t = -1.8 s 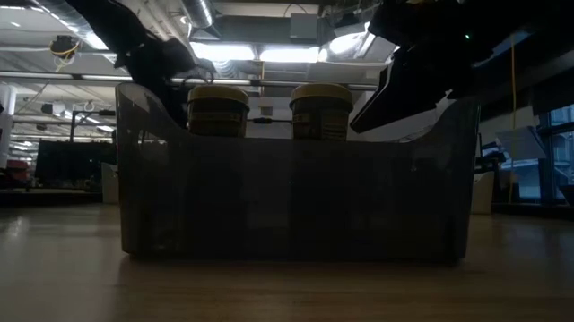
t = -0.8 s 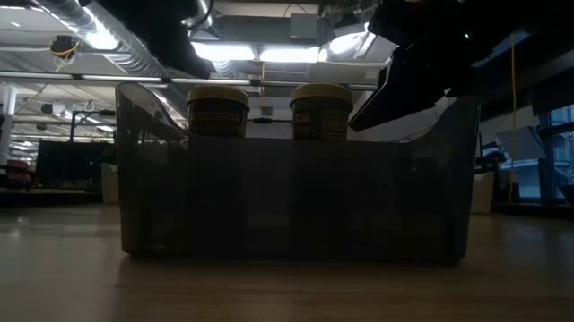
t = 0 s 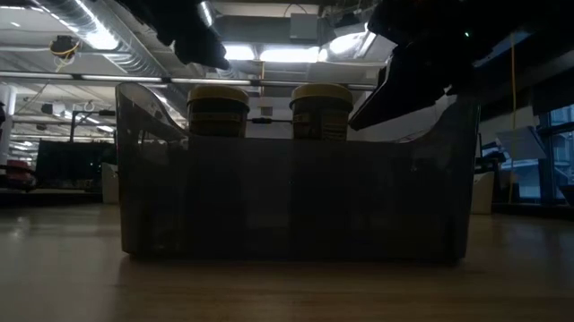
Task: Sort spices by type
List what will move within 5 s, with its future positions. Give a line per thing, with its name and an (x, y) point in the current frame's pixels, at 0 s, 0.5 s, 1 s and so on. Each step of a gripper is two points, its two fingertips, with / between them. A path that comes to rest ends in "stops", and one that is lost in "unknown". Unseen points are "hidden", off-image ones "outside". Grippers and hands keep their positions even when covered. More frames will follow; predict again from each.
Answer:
robot's left gripper: (228, 66)/(225, 56) (243, 44)/(235, 31) (249, 29)/(241, 16) (257, 26)/(249, 12) (254, 35)/(246, 21) stops
robot's right gripper: (350, 121)/(349, 121) (344, 54)/(343, 64) outside/(355, 15) outside/(524, 4) outside outside outside outside outside outside outside

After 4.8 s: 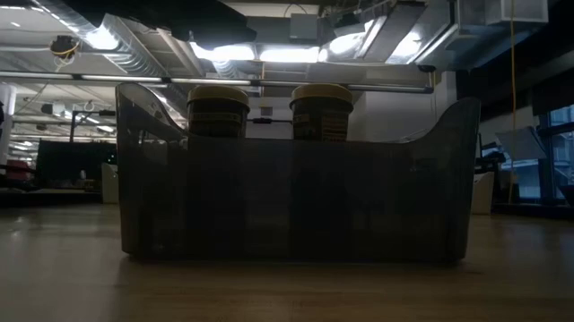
translucent gray plastic bin: (297, 190) (297, 190) (297, 190) (297, 190) (297, 190) (297, 190) (297, 190) (297, 190) (296, 189) (304, 190) (309, 191)
spice jar with yellow lid: (320, 167) (320, 167) (320, 167) (320, 167) (319, 167) (318, 167) (317, 167) (319, 168) (298, 169) stops
spice jar with yellow lid: hidden hidden hidden hidden hidden hidden (326, 11) (396, 55) (381, 91) (381, 137) (378, 165)
robot's left gripper: (255, 34)/(246, 23) (255, 34)/(246, 23) (255, 33)/(246, 23) (255, 34)/(246, 23) (252, 39)/(243, 29) (244, 62)/(233, 55) stops
robot's right gripper: outside outside outside outside outside outside/(434, 11) outside (425, 1)/(402, 40) (401, 50)/(387, 72) (410, 105)/(394, 113) (408, 121)/(387, 129)

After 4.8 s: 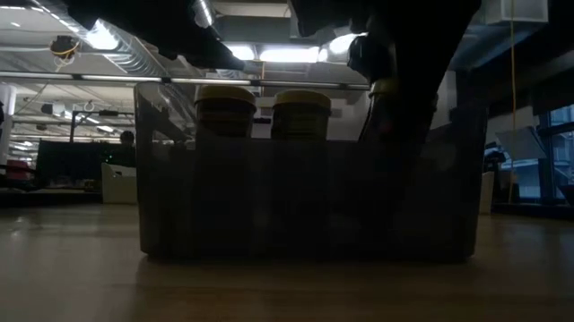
spice jar with yellow lid: (381, 164) (373, 167) (364, 171) stops
robot's left gripper: (243, 65)/(232, 58) (243, 64)/(232, 57) (242, 61)/(231, 51) (213, 69)/(194, 58) (173, 10)/outside outside outside outside outside outside outside
robot's right gripper: (411, 122)/(393, 128) (418, 79)/(394, 99) outside/(413, 6) (494, 15)/(464, 30) (472, 97)/(465, 97) (461, 95)/(455, 94) (455, 93)/(449, 85) (450, 89)/(445, 79) stops

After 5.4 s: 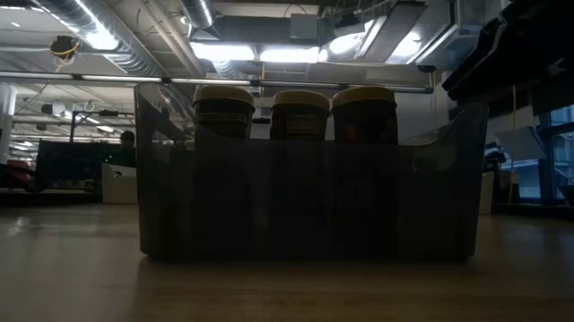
spice jar with yellow lid: hidden hidden hidden hidden (34, 25) (161, 23) (252, 36) (288, 60) (270, 94) (286, 154) (288, 154)
robot's left gripper: outside outside outside outside (31, 25)/outside (173, 5)/outside (244, 38)/outside (280, 86)/(275, 63) (279, 125)/(271, 106) (271, 98)/(264, 68) (200, 14)/outside
robot's right gripper: (450, 88)/(446, 81) (450, 88)/(446, 81) (449, 87)/(446, 80) (447, 85)/(445, 78) (444, 82)/(443, 75) (441, 75)/(438, 67) (421, 4)/(417, 8) outside/(413, 4) outside/(415, 5) stops

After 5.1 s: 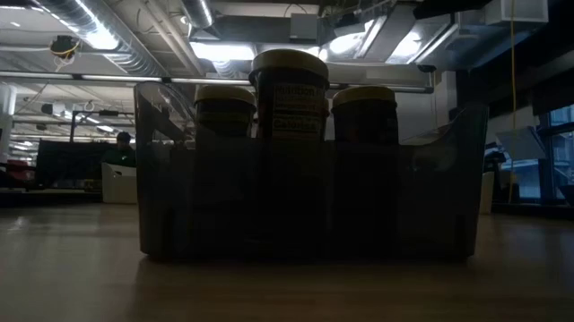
red spice container: hidden hidden hidden hidden hidden hidden hidden hidden hidden (135, 68) (171, 90)
robot's left gripper: outside outside outside outside outside outside outside outside (3, 35)/(2, 35) (149, 78)/(149, 78) (180, 90)/(180, 90)

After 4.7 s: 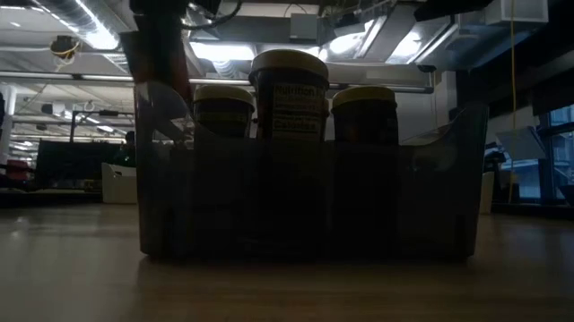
red spice container: (160, 74) (178, 100) hidden hidden hidden hidden hidden hidden hidden hidden hidden
robot's left gripper: (164, 77)/(164, 77) (183, 100)/(183, 100) (173, 129)/(173, 129) (176, 149)/(176, 149) (177, 168)/(177, 168) (187, 166)/(188, 168) (186, 138)/(188, 140) (219, 95)/(224, 95) (237, 54)/(244, 50) (198, 32)/(196, 13) (105, 16)/outside

